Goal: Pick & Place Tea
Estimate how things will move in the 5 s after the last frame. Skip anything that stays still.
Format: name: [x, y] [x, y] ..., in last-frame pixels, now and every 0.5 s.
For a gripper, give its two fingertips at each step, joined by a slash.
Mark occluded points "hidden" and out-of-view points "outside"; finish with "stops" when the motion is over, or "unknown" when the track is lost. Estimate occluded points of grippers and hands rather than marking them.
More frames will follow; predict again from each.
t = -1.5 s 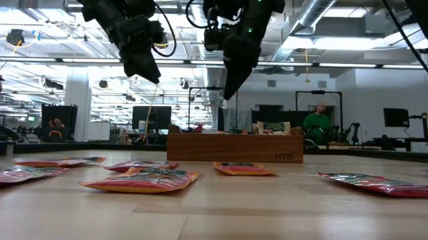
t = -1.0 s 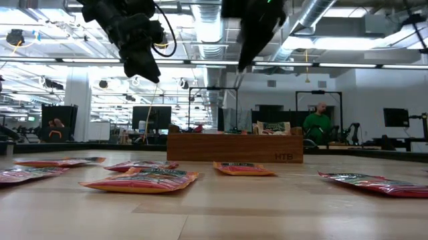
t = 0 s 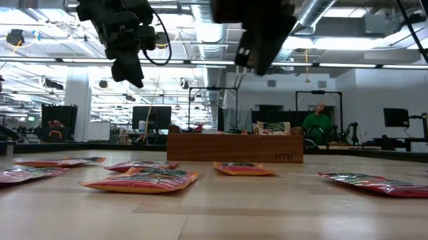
orange and red tea packet: [243, 169] [243, 169] [243, 169] [243, 169] [243, 169] [241, 154] [240, 139] [231, 81] [232, 96] [235, 116] [233, 121]
robot's right gripper: [263, 74]/[263, 74] [240, 120]/[240, 120] [241, 146]/[242, 147] [250, 165]/[250, 165] [255, 171]/[255, 171] [260, 173]/[260, 173] [252, 118]/[252, 118] [241, 71]/[241, 71] [239, 83]/[239, 83] [241, 102]/[241, 102] [240, 108]/[240, 108]

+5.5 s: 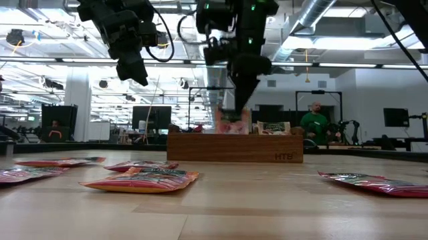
orange and red tea packet: [233, 125] [233, 130] [233, 136] [233, 141] stops
orange and red tea packet: [61, 162] [61, 162] [61, 162] [61, 162] [61, 162] [61, 162] [61, 162] [61, 162] [61, 162] [64, 162] [82, 157]
robot's left gripper: [147, 84]/[146, 77] [147, 84]/[147, 77] [148, 84]/[147, 77] [148, 83]/[147, 76] [136, 72]/[129, 62] [116, 80]/[111, 71] [103, 116]/[97, 111] [100, 137]/[89, 133] [92, 149]/[80, 146] [91, 162]/[83, 160] [89, 156]/[89, 156]
robot's right gripper: [239, 112]/[239, 112] [240, 122]/[240, 122] [240, 122]/[239, 122] [246, 89]/[245, 89] [278, 27]/[278, 30] outside outside outside outside outside [348, 15]/[345, 21]

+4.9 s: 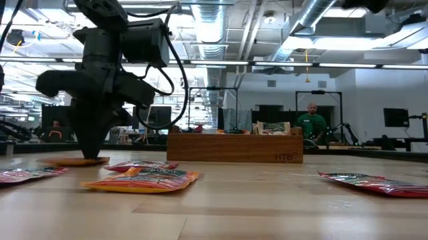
orange and red tea packet: [74, 161] [112, 141] [170, 84] [213, 45] [219, 45] [215, 50] [222, 52] [228, 54] [229, 56] [222, 58] [221, 61]
robot's left gripper: [87, 160]/[87, 160] [118, 127]/[118, 127] [167, 69]/[167, 69] [214, 28]/[214, 28] [215, 32]/[215, 32] [209, 39]/[209, 39] [217, 44]/[217, 44] [223, 42]/[223, 42] stops
robot's right gripper: [345, 1]/[342, 9] [350, 17]/[347, 23] [337, 39]/[333, 48] [289, 33]/[287, 43] [251, 35]/[250, 50] [234, 19]/[232, 37] [232, 22]/[230, 40] [232, 25]/[230, 40] [231, 33]/[231, 34] [233, 44]/[233, 44] [233, 48]/[233, 48]

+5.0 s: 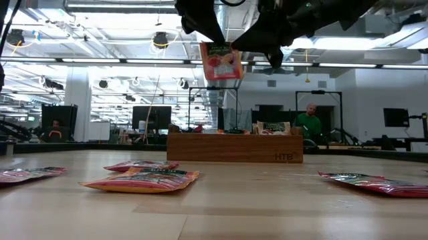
orange and red tea packet: [221, 61] [221, 63] [223, 67] [227, 101] [233, 116] [233, 131] [232, 138] [232, 139] stops
robot's left gripper: [222, 43]/[222, 43] [221, 45]/[221, 45] [225, 46]/[226, 45] [176, 70]/[176, 71] [162, 79]/[164, 80] [166, 79]/[168, 80] [168, 79]/[169, 80] [171, 78]/[173, 79] stops
robot's right gripper: [233, 48]/[233, 48] [232, 49]/[232, 49] [233, 52]/[233, 52] [235, 85]/[235, 85] [239, 102]/[239, 102] [238, 119]/[238, 119] [239, 123]/[239, 123] [239, 124]/[239, 124] [241, 127]/[241, 128] [238, 123]/[241, 126] [237, 116]/[240, 119]

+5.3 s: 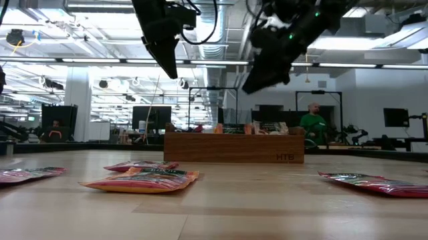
orange and red tea packet: [142, 180] [142, 180] [142, 180] [142, 180] [142, 180] [142, 180] [146, 179] [151, 178] [168, 166] [197, 116] [215, 92]
robot's left gripper: [174, 78]/[175, 78] [171, 79]/[173, 78] [146, 99]/[145, 97] [169, 103]/[166, 96] [171, 118]/[161, 110] [183, 145]/[174, 141] [183, 171]/[173, 172] [171, 183]/[164, 184] [205, 149]/[205, 149] [217, 82]/[217, 82] [231, 59]/[231, 59]
robot's right gripper: [243, 92]/[246, 95] [271, 103]/[273, 105] [286, 65]/[282, 73] [306, 70]/[301, 76] [315, 96]/[311, 100] [311, 48]/[309, 54] [319, 12]/[317, 19] [318, 9]/[316, 16] stops

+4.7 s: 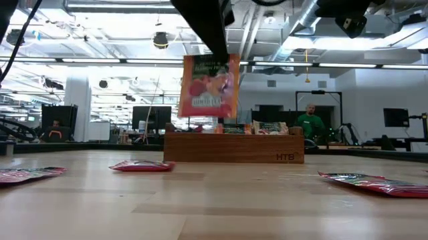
orange and red tea packet: [209, 86] [219, 95] [228, 105] [233, 115] [233, 124] [233, 135] stops
robot's left gripper: [222, 59]/[222, 59] [240, 61]/[240, 61] [238, 86]/[238, 86] [240, 99]/[240, 99] [242, 103]/[242, 103] [240, 119]/[240, 119] [241, 119]/[241, 119] [237, 120]/[239, 120] [239, 82]/[242, 81] [222, 92]/[225, 89] [219, 118]/[223, 115]
robot's right gripper: [318, 7]/[316, 15] [321, 5]/[319, 13] outside/[325, 1] stops

